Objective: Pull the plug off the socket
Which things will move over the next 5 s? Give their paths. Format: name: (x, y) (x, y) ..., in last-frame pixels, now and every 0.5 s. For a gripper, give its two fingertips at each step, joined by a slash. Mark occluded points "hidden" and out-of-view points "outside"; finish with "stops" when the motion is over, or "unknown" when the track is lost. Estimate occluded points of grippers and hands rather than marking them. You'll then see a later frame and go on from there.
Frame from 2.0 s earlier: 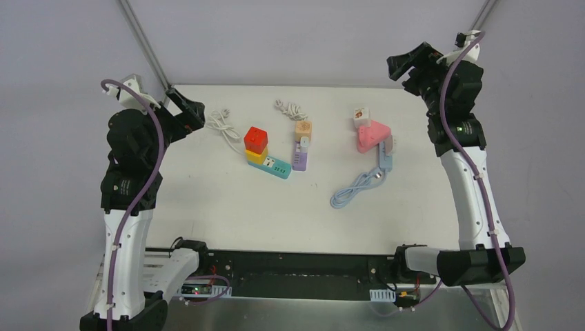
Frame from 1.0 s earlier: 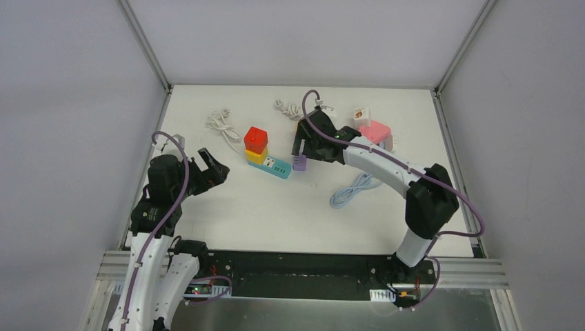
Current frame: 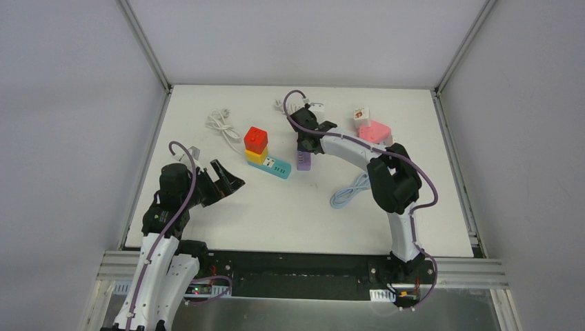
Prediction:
purple power strip: (304, 150) (312, 164) (315, 176) (315, 176) (315, 177) (317, 178) (321, 178) (323, 178) stops
small white plug adapter: hidden hidden (316, 172) (316, 172) hidden (319, 173) (323, 174) (325, 174) stops
robot's left gripper: (226, 189)/(243, 180) (252, 190)/(268, 183) (280, 189)/(296, 182) (303, 186)/(313, 181) (308, 188)/(314, 186) (311, 191)/(315, 189) (313, 191)/(316, 189) (314, 192)/(318, 189) stops
robot's right gripper: (305, 146)/(311, 146) (313, 163)/(320, 163) (313, 170)/(327, 170) (316, 170)/(320, 170) (316, 172)/(322, 172) (320, 173)/(325, 173) (321, 173)/(327, 173) (322, 173)/(328, 173) (324, 174)/(330, 174) (326, 175)/(331, 175) (320, 169)/(325, 170)

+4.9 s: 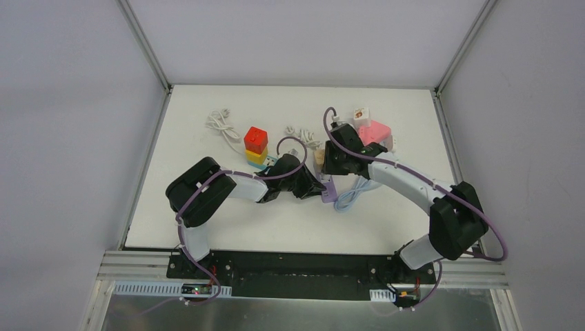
purple power strip: (325, 180) (325, 180) (325, 180) (325, 180) (325, 180) (325, 180) (325, 180) (325, 180) (323, 180) (311, 182) (308, 183)
small white plug adapter: (329, 174) hidden hidden (381, 200) stops
beige cube plug: (323, 160) hidden (323, 160) (323, 160) (323, 160) (323, 160) (323, 160) (322, 160) (322, 160) (314, 163) (310, 164)
robot's left gripper: (318, 193)/(321, 191) (318, 193)/(322, 190) (306, 195)/(324, 189) (282, 198)/(304, 194) (256, 197)/(280, 194) (241, 194)/(266, 192) (249, 195)/(272, 193) (263, 197)/(285, 191) (271, 195)/(292, 189) (295, 195)/(307, 192) (300, 198)/(307, 195)
robot's right gripper: (323, 170)/(329, 171) (327, 166)/(333, 166) (374, 171)/(379, 174) (379, 195)/(383, 199) (379, 189)/(395, 207) (348, 174)/(368, 187) (320, 166)/(344, 173) (311, 161)/(335, 159) (314, 160)/(329, 160) (304, 162)/(319, 165) (303, 163)/(317, 166)

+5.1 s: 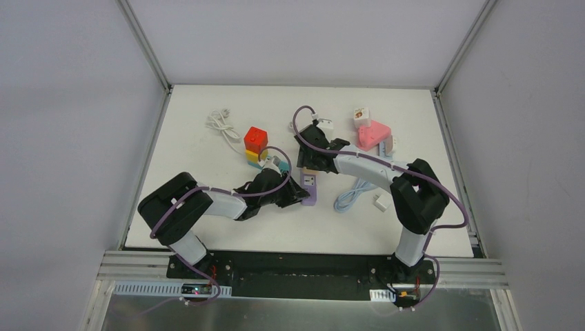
beige cube plug: (310, 164) (311, 164) (310, 165) (309, 165) (311, 165) (311, 165) (314, 165) (318, 164) (316, 166) (328, 167) (349, 181)
robot's left gripper: (300, 200)/(306, 197) (303, 200)/(307, 197) (303, 201)/(308, 198) (304, 203)/(308, 200) (304, 203)/(308, 200) (304, 203)/(308, 200) (305, 203)/(309, 200) (307, 202)/(311, 199) (307, 202)/(310, 200) (290, 203)/(304, 198) (256, 189)/(281, 187)
robot's right gripper: (302, 163)/(317, 165) (301, 163)/(317, 164) (302, 165)/(317, 165) (301, 166)/(317, 166) (302, 166)/(317, 166) (304, 165)/(319, 166) (307, 162)/(322, 164) (312, 161)/(327, 162) (307, 169)/(322, 169) (318, 159)/(333, 162) (344, 182)/(359, 188)

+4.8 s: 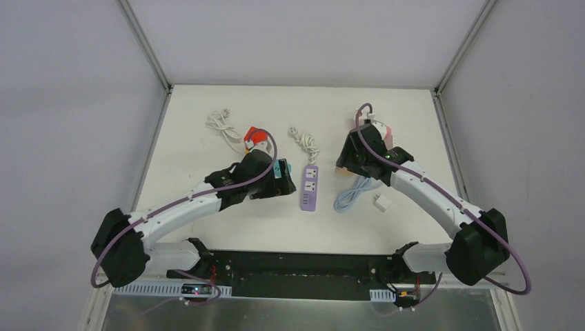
beige cube plug: (345, 166) (355, 199) (357, 200) (370, 210) (371, 208) stops
red cube plug: (256, 140) (256, 140) (256, 140) (256, 140) (256, 140) (256, 140) (256, 140) (256, 140) (256, 140) (255, 143) (257, 152)
teal power strip: (270, 165) (270, 165) (270, 165) (270, 165) (270, 165) (270, 165) (270, 165) (270, 165) (270, 165) (266, 169) (266, 179)
robot's left gripper: (272, 191)/(295, 188) (243, 193)/(269, 191) (233, 200)/(258, 198) (230, 204)/(255, 202) (232, 204)/(258, 203) (226, 198)/(252, 198) (222, 176)/(249, 169) (218, 174)/(240, 162) (218, 184)/(239, 172) (222, 192)/(241, 178) (225, 190)/(244, 176)
robot's right gripper: (338, 162)/(353, 167) (348, 195)/(361, 204) (351, 191)/(363, 201) (366, 205)/(379, 216) (360, 204)/(380, 223) (359, 182)/(379, 200) (319, 159)/(340, 169) (264, 146)/(284, 141) (250, 150)/(265, 138) (248, 151)/(261, 141) (252, 163)/(271, 154)

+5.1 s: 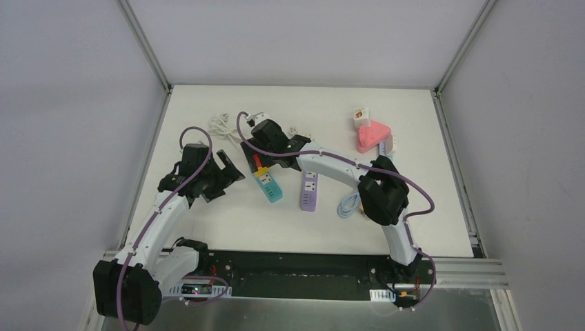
robot's left gripper: (225, 190)/(243, 175) (231, 180)/(243, 168) (243, 165)/(249, 158) (247, 162)/(250, 158) stops

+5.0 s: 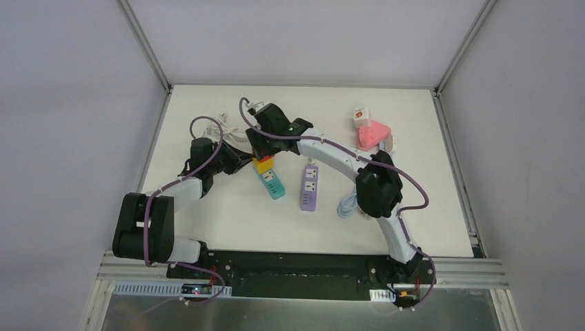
red cube plug: (263, 150) (264, 149) (263, 150) (264, 149) (261, 153) (262, 149) (271, 126) (326, 149) (342, 179) (336, 179) (336, 180)
robot's left gripper: (250, 163)/(251, 161) (250, 162)/(252, 160) (250, 162)/(252, 161) (250, 162)/(252, 160) (250, 163)/(252, 161) (250, 163)/(252, 161) (248, 165)/(253, 159) (232, 166)/(249, 152) (217, 200)/(237, 187) stops
robot's right gripper: (255, 155)/(269, 149) (256, 154)/(270, 148) (255, 154)/(270, 148) (256, 154)/(270, 148) (255, 156)/(269, 146) (256, 150)/(271, 144) (261, 126)/(277, 124) (315, 147)/(331, 150) (331, 179)/(345, 184) (327, 179)/(347, 186) (312, 169)/(334, 171)

